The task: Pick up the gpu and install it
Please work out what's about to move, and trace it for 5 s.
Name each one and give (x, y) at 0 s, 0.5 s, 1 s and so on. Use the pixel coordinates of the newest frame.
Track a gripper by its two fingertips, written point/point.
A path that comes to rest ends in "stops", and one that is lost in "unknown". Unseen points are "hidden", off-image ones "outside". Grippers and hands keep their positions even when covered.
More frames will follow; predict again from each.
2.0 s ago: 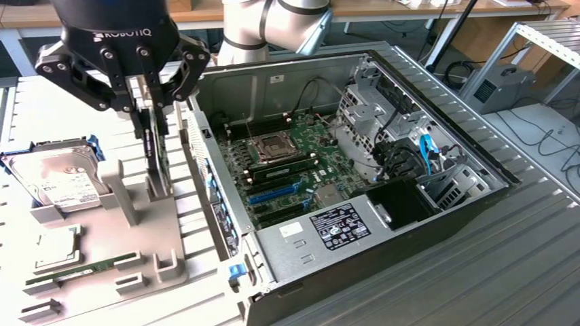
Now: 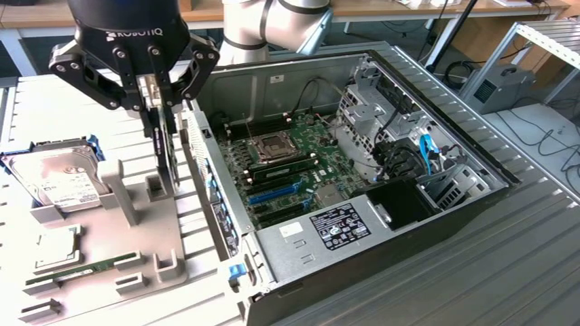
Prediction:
graphics card: (163, 140) (166, 140) (168, 140) (171, 140) (174, 139) (176, 139) (179, 139) (181, 139) (184, 139) (186, 138) (189, 138)
gripper: (171, 130)/(155, 132) (173, 129)/(157, 132) (176, 129)/(160, 132) (179, 129)/(163, 131) (181, 128)/(166, 131) (184, 128)/(168, 130) (186, 127)/(170, 130) (189, 127)/(173, 130) (191, 127)/(176, 129) (194, 126)/(178, 129) (196, 126)/(181, 128)

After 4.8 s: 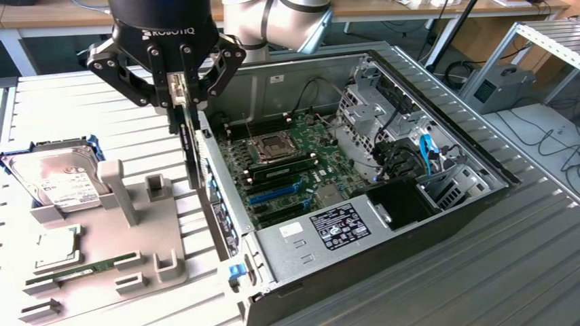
graphics card: (188, 138) (190, 138) (193, 138) (196, 137) (199, 136) (202, 136) (205, 136) (207, 136) (210, 135) (212, 135) (214, 135)
gripper: (195, 126)/(180, 129) (197, 126)/(182, 128) (200, 126)/(185, 128) (203, 125)/(188, 128) (205, 125)/(190, 127) (209, 124)/(194, 127) (211, 124)/(196, 127) (213, 124)/(199, 126) (216, 124)/(201, 126) (218, 124)/(203, 126) (220, 123)/(206, 126)

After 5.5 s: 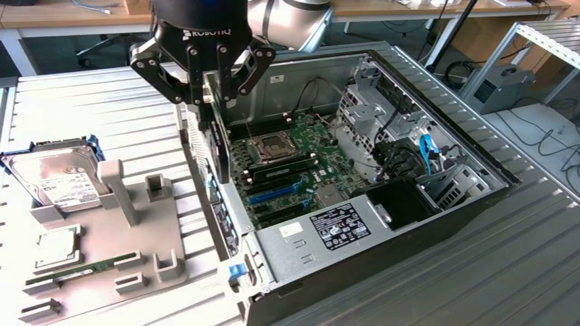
graphics card: (217, 135) (219, 135) (221, 135) (224, 135) (227, 135) (230, 135) (233, 135) (235, 135) (238, 136) stops
gripper: (222, 123)/(208, 126) (224, 123)/(210, 125) (226, 123)/(212, 125) (228, 123)/(214, 125) (230, 123)/(216, 125) (234, 123)/(220, 125) (236, 123)/(222, 125) (239, 123)/(225, 125) (241, 123)/(227, 125) (243, 122)/(230, 125) (246, 123)/(232, 125)

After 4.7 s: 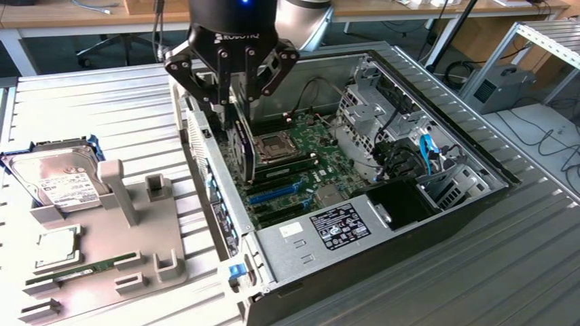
graphics card: (241, 136) (243, 136) (246, 136) (248, 136) (250, 136) (252, 136) (254, 136) (258, 137) (260, 137) (263, 137) (266, 138)
gripper: (244, 123)/(230, 125) (246, 123)/(233, 125) (248, 123)/(235, 125) (250, 123)/(237, 125) (252, 123)/(239, 125) (255, 123)/(241, 125) (257, 123)/(244, 125) (260, 123)/(247, 126) (262, 124)/(249, 126) (264, 125)/(251, 127) (267, 125)/(255, 128)

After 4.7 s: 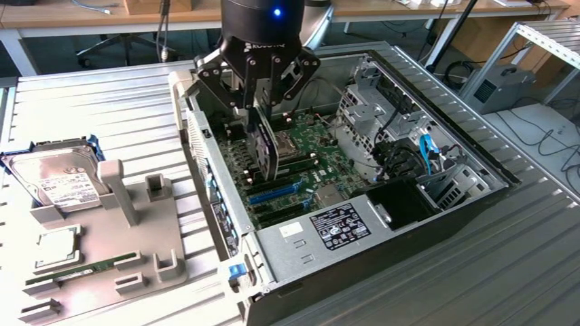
graphics card: (264, 138) (268, 138) (272, 138) (275, 138) (278, 138) (282, 138) (285, 138) (288, 138) (291, 138) (294, 138) (297, 138)
gripper: (265, 125)/(253, 127) (268, 125)/(256, 128) (272, 126)/(260, 128) (275, 126)/(263, 128) (278, 126)/(266, 128) (281, 126)/(269, 128) (284, 126)/(272, 128) (287, 126)/(275, 128) (290, 126)/(278, 128) (292, 126)/(281, 128) (296, 126)/(285, 128)

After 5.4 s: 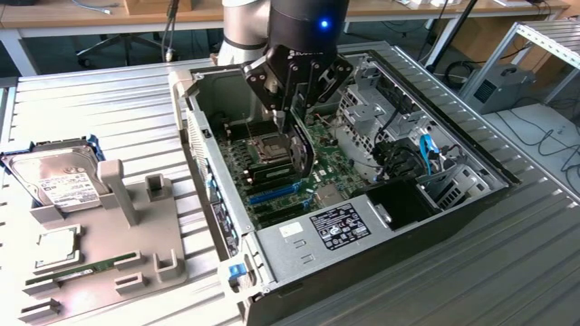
graphics card: (300, 138) (303, 138) (305, 138) (308, 138) (311, 138) (315, 138) (318, 137) (320, 135) (317, 128) (315, 121) (316, 119)
gripper: (298, 126)/(287, 128) (301, 126)/(289, 128) (303, 126)/(292, 128) (306, 126)/(295, 128) (309, 126)/(298, 128) (312, 125)/(301, 127) (315, 125)/(304, 127) (317, 123)/(306, 125) (316, 117)/(305, 119) (313, 110)/(303, 112) (313, 108)/(303, 109)

